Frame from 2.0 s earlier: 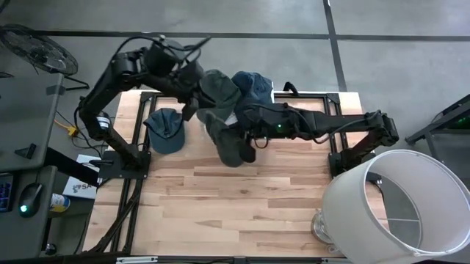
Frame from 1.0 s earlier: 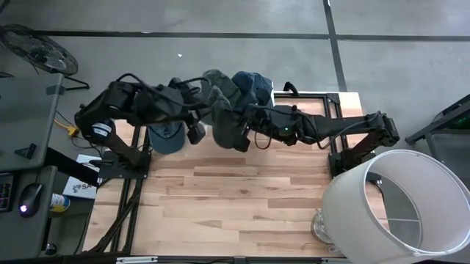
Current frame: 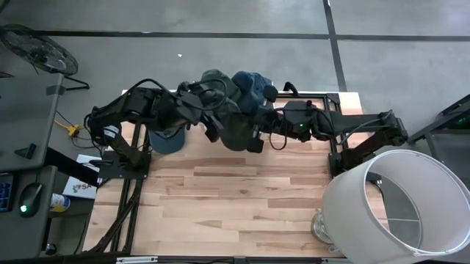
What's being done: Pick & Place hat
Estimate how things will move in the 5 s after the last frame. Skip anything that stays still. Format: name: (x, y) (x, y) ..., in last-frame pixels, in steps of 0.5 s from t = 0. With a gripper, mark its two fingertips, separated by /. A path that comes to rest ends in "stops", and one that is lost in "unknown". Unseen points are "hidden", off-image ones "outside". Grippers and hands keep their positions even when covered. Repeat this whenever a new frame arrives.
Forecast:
dark green baseball cap: (234, 126) (235, 121) (234, 122) (229, 120) (220, 114) (213, 104) (207, 94) (214, 95) (217, 95) stops
robot's left gripper: (217, 99)/(228, 112) (223, 102)/(233, 115) (227, 107)/(232, 116) (229, 110)/(229, 110) (218, 102)/(218, 102) (204, 80)/(204, 80) (199, 71)/(199, 71) (208, 78)/(208, 78) (213, 75)/(213, 75) (217, 77)/(217, 77) (220, 79)/(221, 80)
robot's right gripper: (234, 112)/(234, 112) (236, 121)/(236, 121) (236, 124)/(236, 124) (237, 122)/(237, 122) (239, 114)/(241, 109) (242, 107)/(250, 95) (247, 104)/(256, 94) (249, 100)/(259, 92) (251, 99)/(261, 91) (251, 95)/(262, 87) (251, 93)/(261, 86)

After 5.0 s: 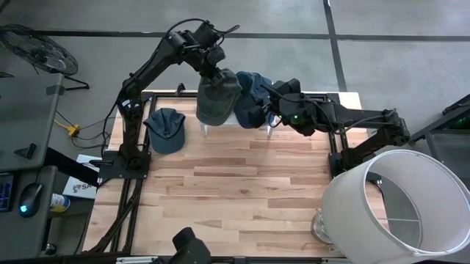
robot's left gripper: (220, 79)/(221, 80) (218, 73)/(222, 78) (203, 58)/(209, 64) (182, 59)/(189, 66) (169, 75)/(175, 83) (163, 113)/(170, 116) (152, 128)/(160, 129) (148, 135)/(157, 134) stops
robot's right gripper: (251, 93)/(261, 86) (250, 94)/(261, 87) (250, 95)/(261, 87) (249, 96)/(259, 88) (249, 96)/(260, 88) (249, 100)/(259, 92) (250, 110)/(258, 101) (248, 117)/(255, 106) (248, 120)/(254, 109) stops

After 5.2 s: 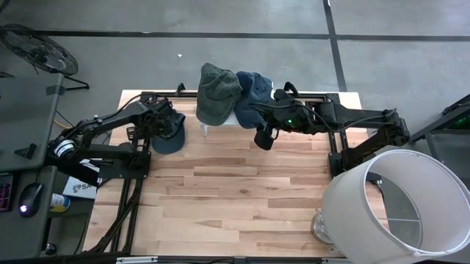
dark blue baseball cap: (165, 131) (167, 131) (168, 125) (170, 110) (184, 82) (198, 55) (208, 67) (216, 100) (221, 111) (225, 115) (229, 119)
robot's left gripper: (148, 136)/(156, 134) (150, 141)/(156, 140) (156, 137)/(156, 137) (147, 119)/(147, 119) (142, 86)/(142, 86) (168, 66)/(168, 66) (206, 76)/(206, 76) (206, 93)/(206, 93) (214, 105)/(214, 105) (218, 105)/(218, 105) (219, 106)/(219, 106)
robot's right gripper: (249, 122)/(254, 111) (248, 124)/(253, 112) (249, 125)/(254, 113) (249, 125)/(254, 113) (248, 124)/(253, 113) (235, 108)/(241, 96) (234, 99)/(240, 86) (239, 111)/(241, 94) (247, 103)/(248, 86) (248, 112)/(247, 92) (248, 115)/(246, 91)

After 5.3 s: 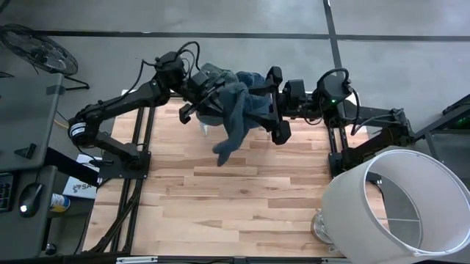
dark blue baseball cap: (231, 121) (232, 121) (235, 115) (242, 102) (246, 94) (249, 95) stops
robot's left gripper: (226, 114)/(226, 114) (226, 114)/(226, 114) (230, 109)/(228, 111) (225, 89)/(224, 91) (211, 70)/(210, 73) (206, 65)/(206, 69) (205, 59)/(207, 62) (200, 55)/(202, 57) stops
robot's right gripper: (246, 112)/(243, 91) (245, 109)/(244, 99) (243, 103)/(243, 103) (250, 87)/(250, 87) (261, 72)/(261, 72) (267, 66)/(267, 66) (257, 74)/(257, 74) (255, 75)/(255, 75) (259, 73)/(259, 73) (255, 76)/(256, 76) (249, 75)/(253, 73)

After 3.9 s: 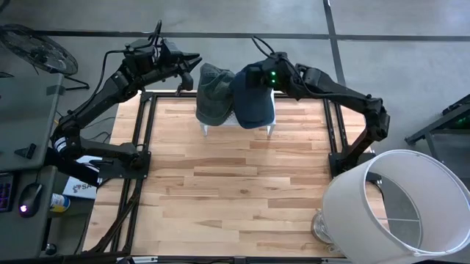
robot's left gripper: (200, 55)/(202, 58) (200, 55)/(202, 58) (200, 55)/(202, 58) (200, 55)/(202, 58) (200, 54)/(202, 57) (200, 54)/(202, 57) (200, 54)/(202, 57) (200, 54)/(202, 57) (203, 68)/(204, 71) (211, 110)/(211, 114) (200, 124)/(199, 127)
robot's right gripper: (259, 72)/(259, 72) (255, 76)/(256, 76) (250, 74)/(253, 74) (245, 74)/(253, 71) (243, 75)/(252, 71) (242, 74)/(250, 69) (250, 64)/(258, 60) (257, 59)/(264, 54) (236, 98)/(239, 89) (232, 144)/(231, 135) (282, 138)/(278, 129)

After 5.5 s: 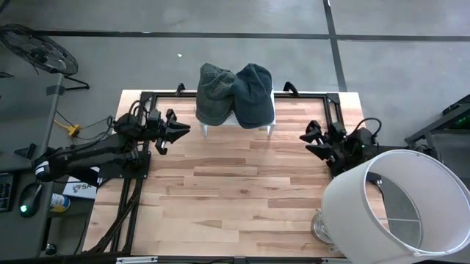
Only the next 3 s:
robot's left gripper: (191, 127)/(190, 129) (185, 128)/(185, 131) (185, 128)/(185, 130) (184, 129)/(184, 132) (185, 135)/(185, 138) stops
robot's right gripper: (305, 146)/(300, 137) (312, 150)/(306, 142) (313, 146)/(308, 137) (306, 149)/(303, 140) (299, 152)/(297, 143) (295, 148)/(295, 140) (296, 153)/(295, 144)

